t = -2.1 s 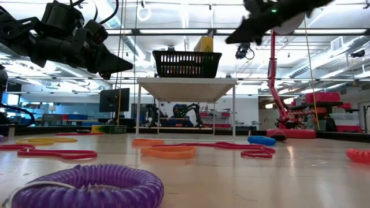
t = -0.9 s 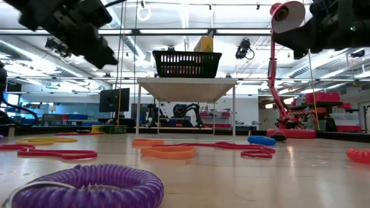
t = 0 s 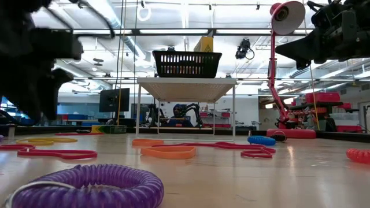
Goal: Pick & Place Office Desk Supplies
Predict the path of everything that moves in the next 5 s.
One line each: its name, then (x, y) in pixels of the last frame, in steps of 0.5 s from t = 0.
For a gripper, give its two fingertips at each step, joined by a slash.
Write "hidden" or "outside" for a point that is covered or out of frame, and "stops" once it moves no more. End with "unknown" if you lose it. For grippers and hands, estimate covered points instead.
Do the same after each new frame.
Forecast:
robot's left gripper: (53, 121)/(39, 122) (49, 137)/(30, 143) (33, 142)/(31, 142) (89, 59)/(89, 59) (157, 26)/(157, 26) (181, 63)/(181, 63) (178, 64)/(179, 64) (160, 44)/(159, 43) (147, 48)/(146, 47) (127, 50)/(127, 50) (126, 53)/(126, 53)

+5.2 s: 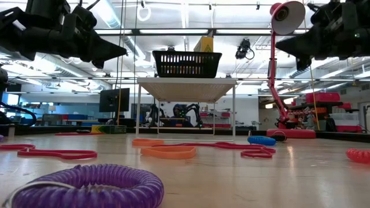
robot's left gripper: (127, 52)/(126, 51) (127, 51)/(127, 50) (128, 52)/(127, 51) (128, 51)/(128, 50) (126, 58)/(126, 57) (123, 59)/(124, 59) (120, 88)/(120, 88) (123, 86)/(123, 86) (121, 90)/(121, 90) stops
robot's right gripper: (276, 46)/(275, 47) (283, 93)/(282, 93) (280, 116)/(280, 115) (279, 128)/(279, 125) (266, 119)/(266, 119) (247, 91)/(247, 91) (220, 55)/(220, 55) (193, 53)/(194, 54) (186, 76)/(189, 78) (185, 82)/(189, 84) (188, 75)/(192, 77)

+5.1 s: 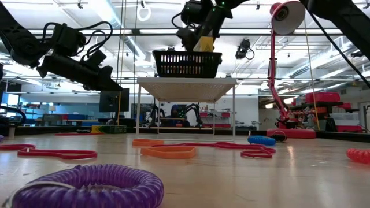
robot's right gripper: (187, 72)/(191, 74) (183, 81)/(188, 84) (186, 83)/(193, 87) (185, 87)/(190, 89) (186, 79)/(187, 80) (177, 44)/(178, 44) (184, 64)/(184, 64) (182, 70)/(186, 72) (190, 52)/(190, 53) (195, 42)/(195, 42) (199, 3)/(199, 3)

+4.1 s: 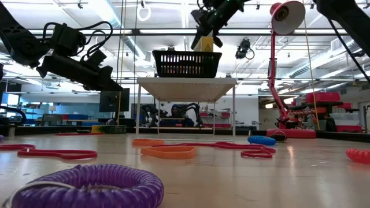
robot's right gripper: (190, 48)/(191, 48) (197, 32)/(197, 32) outside (238, 16)/(238, 16) (283, 110)/(287, 112) (281, 138)/(290, 142) (276, 133)/(276, 133) (256, 66)/(256, 66) (212, 32)/(212, 32) (227, 24)/(227, 24) (277, 61)/(277, 61)

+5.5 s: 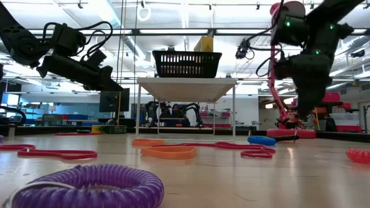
black coil keychain: (285, 138) (285, 138) (284, 138) (285, 139) (284, 131) (266, 105) (230, 71) (201, 43) hidden hidden hidden
robot's right gripper: (300, 117)/(301, 120) (290, 137)/(291, 138) (277, 139)/(280, 140) (284, 149)/(286, 148) (280, 145)/(280, 145) (260, 87)/(261, 87) (227, 23)/(228, 24) (193, 47)/(194, 48) (179, 63)/(179, 64) (180, 64)/(182, 65) (196, 45)/(196, 45)

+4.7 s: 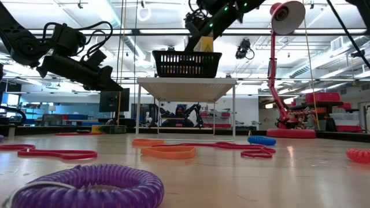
small black clip: (83, 132) (83, 132) (83, 132) (83, 132) (83, 132) (83, 132) (83, 132) (83, 132) (84, 132) (83, 118) hidden
robot's left gripper: (122, 89)/(122, 89) (122, 89)/(122, 89) (122, 83)/(122, 83) (125, 79)/(125, 79) (140, 66)/(140, 66) (92, 97)/(94, 97) (84, 121)/(92, 122) (85, 128)/(91, 129) (84, 133)/(88, 134) (83, 123)/(83, 124) (122, 79)/(122, 79)
robot's right gripper: (180, 58)/(181, 58) (212, 50)/(212, 51) (239, 49)/(239, 49) (246, 56)/(246, 56) (254, 50)/(254, 50) (258, 55)/(258, 55) (258, 58)/(258, 58) (258, 57)/(258, 57) (258, 57)/(258, 57) (257, 60)/(257, 60) (259, 69)/(259, 69)

